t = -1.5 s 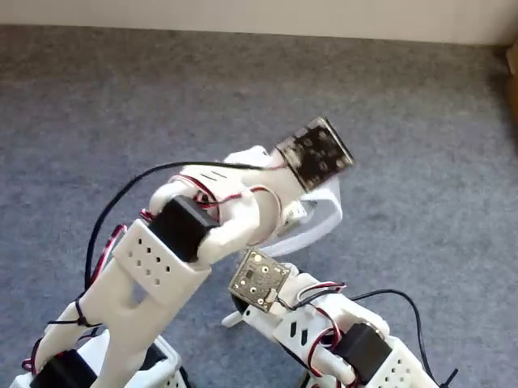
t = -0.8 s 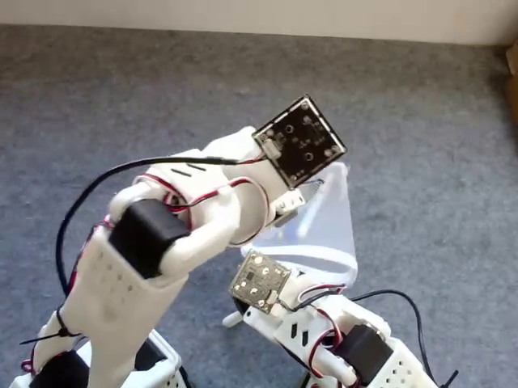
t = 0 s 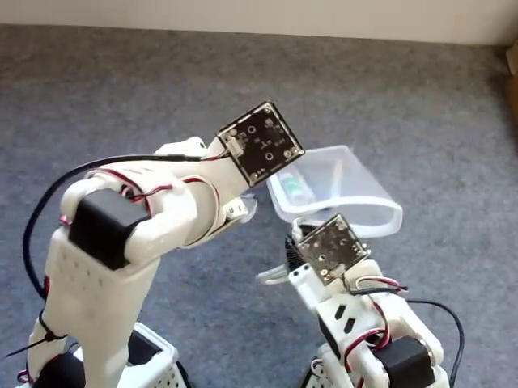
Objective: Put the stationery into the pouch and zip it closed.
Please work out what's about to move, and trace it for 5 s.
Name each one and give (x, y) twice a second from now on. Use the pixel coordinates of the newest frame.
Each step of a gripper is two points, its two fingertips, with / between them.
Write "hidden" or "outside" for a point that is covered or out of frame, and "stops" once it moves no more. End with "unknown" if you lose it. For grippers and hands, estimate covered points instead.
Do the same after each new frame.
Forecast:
translucent zipper pouch: (333, 192) (341, 187) (348, 181) (350, 180) (349, 182) (348, 181) (346, 175) (338, 175) (338, 178) (340, 181) (358, 193)
green and white marker: (290, 183) (297, 182) (304, 180) (306, 180) hidden hidden (306, 177) (299, 187) (301, 192) (301, 192) (324, 212)
pastel pink and blue pen: (337, 181) (341, 177) (346, 173) (347, 172) (347, 173) (346, 172) (346, 167) (333, 170) (328, 174) (329, 175) (339, 180)
blue pen: hidden hidden hidden hidden hidden hidden (325, 177) (314, 183) hidden hidden hidden
left gripper: (253, 193)/(256, 197) (269, 191)/(277, 206) (286, 188)/(298, 216) (303, 189)/(313, 226) (316, 192)/(323, 219) (315, 201)/(318, 206) (318, 200)/(321, 205) (309, 200)/(312, 204) (312, 204)/(315, 207) (313, 206)/(316, 209) (288, 201)/(291, 205)
right gripper: (291, 233)/(300, 227) (305, 227)/(314, 221) (318, 220)/(328, 215) (321, 219)/(331, 214) (319, 221)/(328, 216) (319, 221)/(329, 217) (318, 222)/(328, 217) (338, 198)/(353, 193) (388, 171)/(402, 171) (432, 162)/(448, 164) (431, 160)/(447, 162)

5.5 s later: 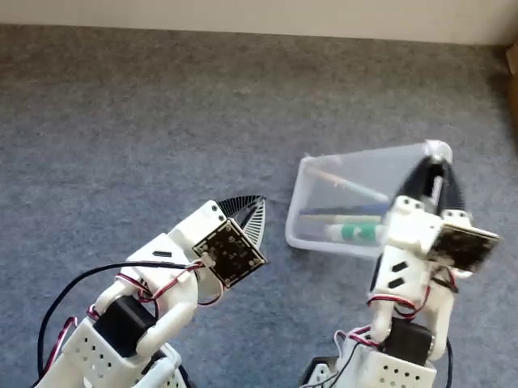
translucent zipper pouch: (376, 205) (352, 188) (360, 181) (373, 196) stops
green and white marker: (346, 232) (342, 222) (351, 216) (359, 221) stops
pastel pink and blue pen: (350, 186) (334, 178) (336, 175) (353, 179) stops
blue pen: (348, 211) (337, 202) (345, 197) (355, 200) stops
cream pen: (346, 219) (338, 210) (346, 206) (355, 209) stops
left gripper: (263, 196)/(265, 200) (263, 196)/(265, 200) (263, 196)/(265, 200) (255, 192)/(259, 194) (215, 171)/(219, 171) (176, 183)/(180, 184) (163, 211)/(167, 212) (152, 240)/(156, 241) (151, 255)/(155, 256) stops
right gripper: (429, 158)/(446, 160) (368, 159)/(386, 159) (321, 176)/(348, 168) (316, 185)/(345, 174) (316, 185)/(321, 184) (316, 188)/(321, 188) (313, 214)/(317, 213) (311, 241)/(315, 240) (312, 255)/(316, 253) stops

